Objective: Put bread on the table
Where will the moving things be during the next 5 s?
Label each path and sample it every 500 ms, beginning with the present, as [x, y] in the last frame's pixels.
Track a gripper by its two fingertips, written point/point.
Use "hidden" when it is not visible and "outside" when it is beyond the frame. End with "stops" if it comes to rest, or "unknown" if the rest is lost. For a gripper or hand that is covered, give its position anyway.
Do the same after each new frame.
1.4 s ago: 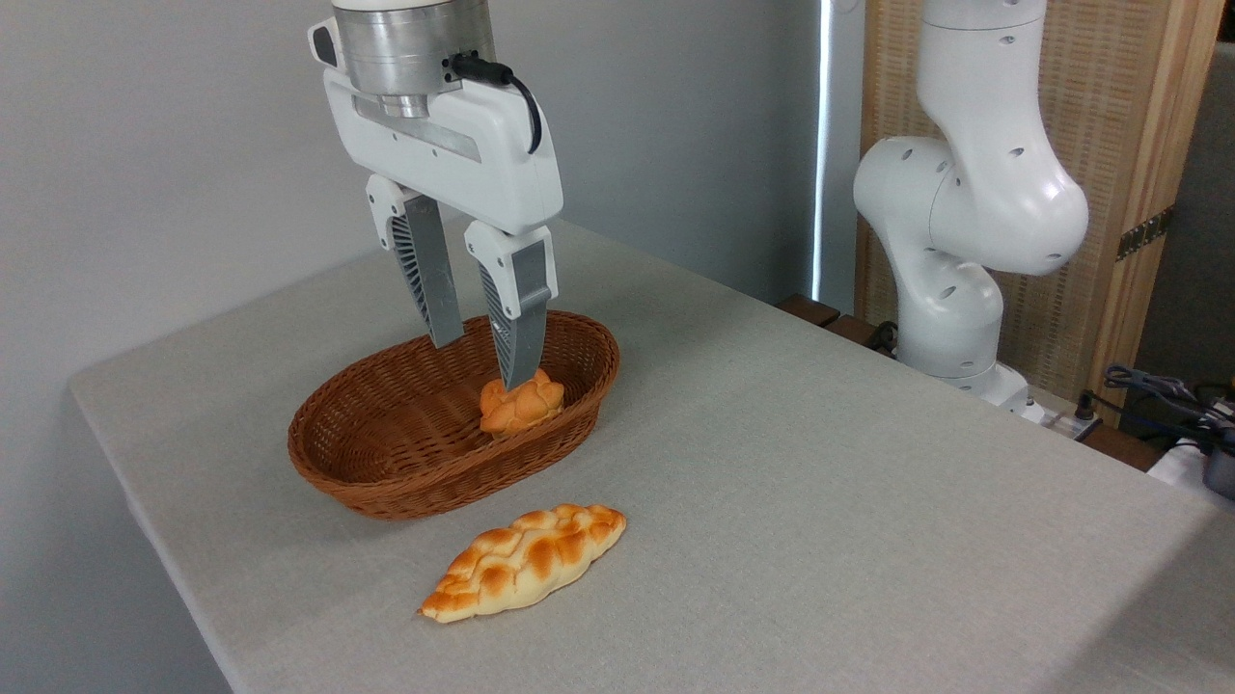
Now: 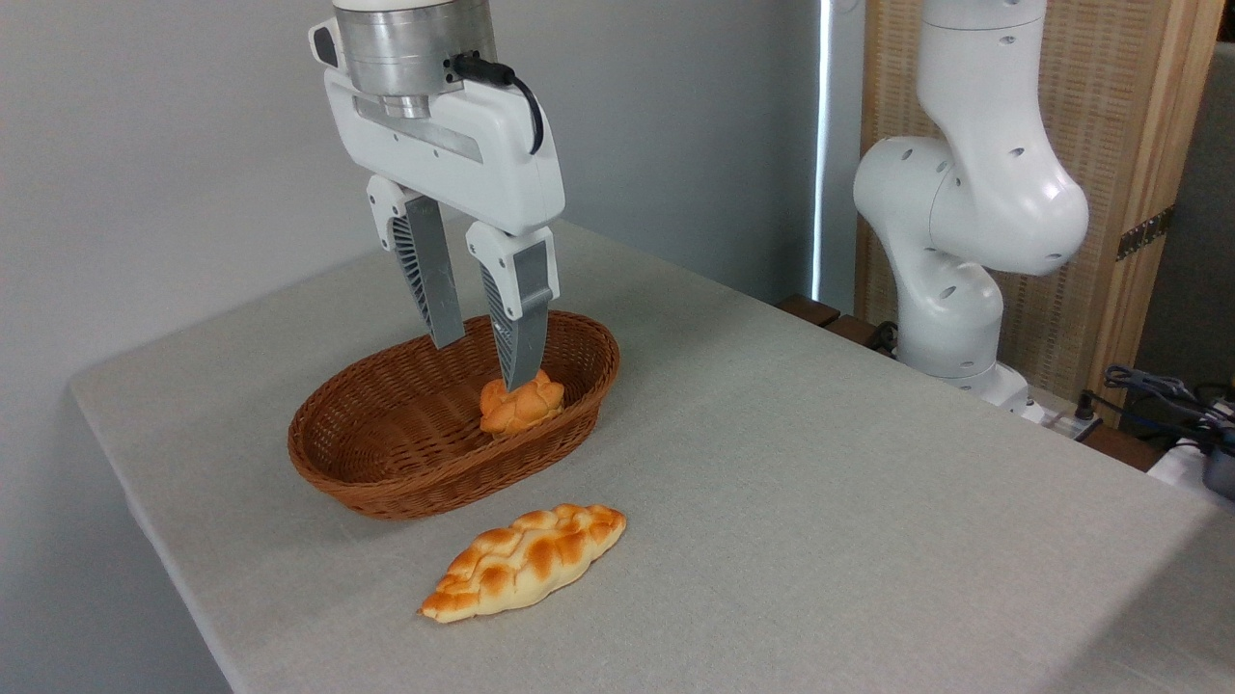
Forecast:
round orange bread roll: [521, 407] [521, 407] [521, 407] [521, 407] [521, 407] [519, 408] [516, 404] [511, 380] [559, 393] [644, 448] [662, 483]
robot gripper: [446, 345]/[515, 387] [444, 341]/[511, 384] [468, 336]/[521, 382] [496, 359]/[538, 402] [503, 377]/[542, 419] [507, 385]/[537, 418] [508, 385]/[531, 409] [500, 362]/[522, 384] [547, 374]/[569, 395] [631, 426]/[654, 451] [652, 463]/[672, 490]

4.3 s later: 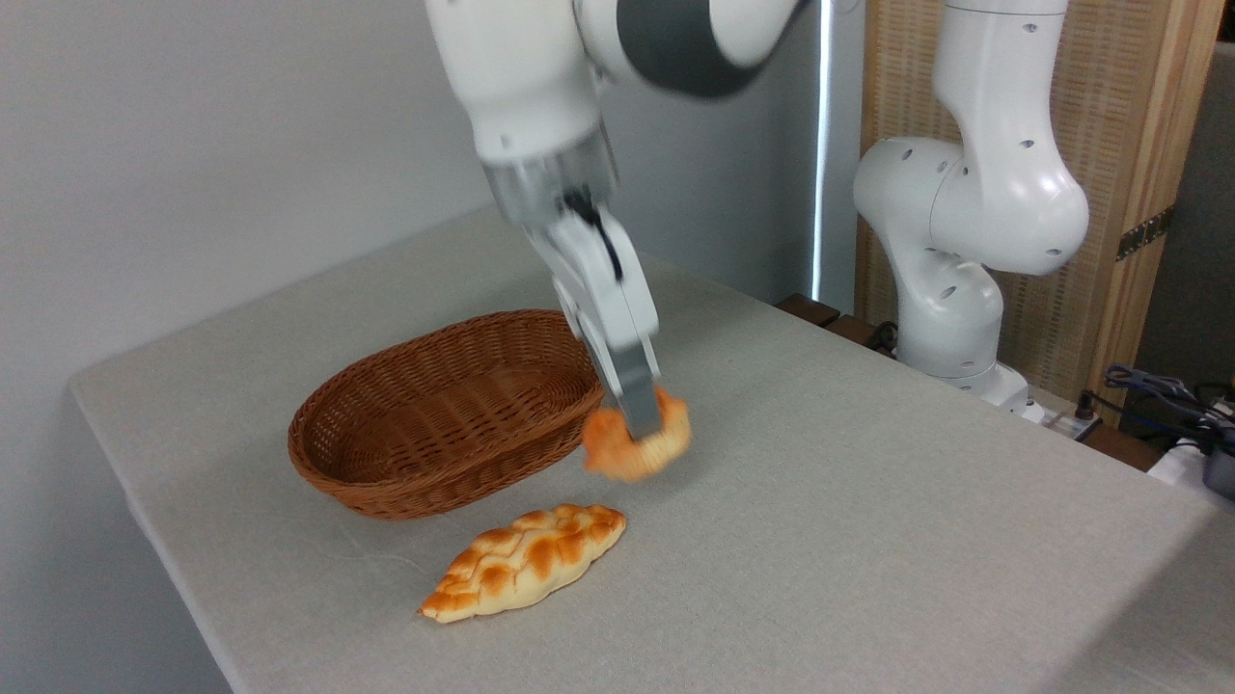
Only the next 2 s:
round orange bread roll: [637, 434] [655, 469] [670, 494] stops
robot gripper: [623, 411]/[646, 436] [644, 448]/[665, 474] [652, 465]/[676, 502] [587, 412]/[628, 464] [498, 345]/[554, 397]

